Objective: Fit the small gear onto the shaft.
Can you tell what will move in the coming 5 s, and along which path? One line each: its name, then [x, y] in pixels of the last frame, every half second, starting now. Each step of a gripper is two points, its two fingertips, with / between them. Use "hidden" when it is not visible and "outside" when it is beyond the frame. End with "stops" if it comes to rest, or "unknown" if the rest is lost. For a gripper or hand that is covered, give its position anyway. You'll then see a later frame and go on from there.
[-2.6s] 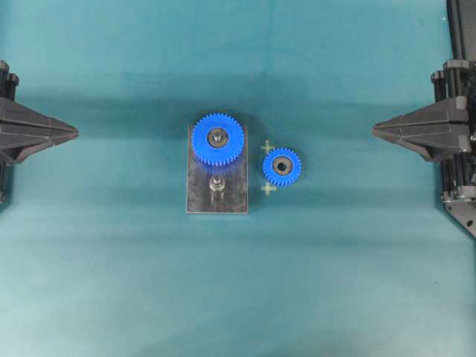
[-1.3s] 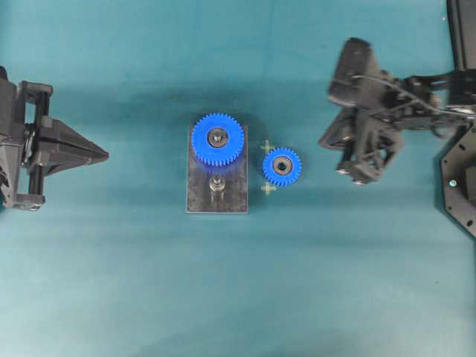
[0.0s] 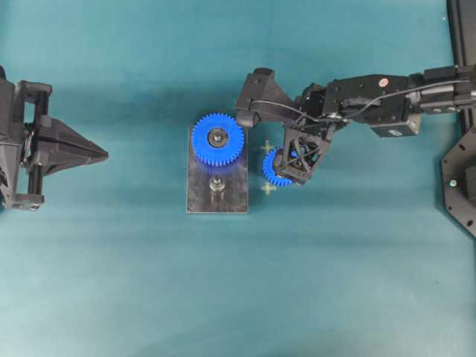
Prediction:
small blue gear: [282, 167] [282, 167] [273, 163] [250, 170] [227, 176] [217, 179] stops
robot's left gripper: [106, 155]/[106, 157] [106, 156]/[105, 157] [105, 156]/[105, 158] [105, 156]/[105, 158] [105, 157]/[105, 159] [105, 157]/[105, 159] [105, 157]/[105, 158] [102, 155]/[102, 157] [100, 154]/[100, 156] stops
robot's right gripper: [285, 170]/[298, 135] [286, 170]/[296, 140] [280, 161]/[286, 146] [236, 171]/[240, 154] [219, 174]/[224, 157] [220, 175]/[225, 158] [213, 180]/[222, 149] [214, 164]/[214, 163] [237, 169]/[237, 169] [231, 168]/[231, 168] [213, 165]/[213, 165]

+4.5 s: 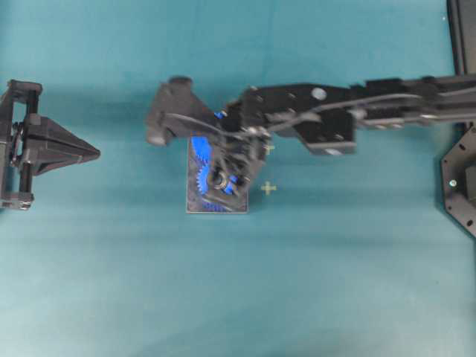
robot's right gripper: [230, 168]/[230, 168] [213, 165]/[213, 165] [237, 169]/[237, 169] [218, 157]/[218, 157] [235, 169]/[235, 169] [229, 164]/[229, 164] [221, 161]/[221, 160] [251, 196]/[251, 196] [258, 162]/[258, 162] [259, 166]/[260, 163] [259, 174]/[263, 156]

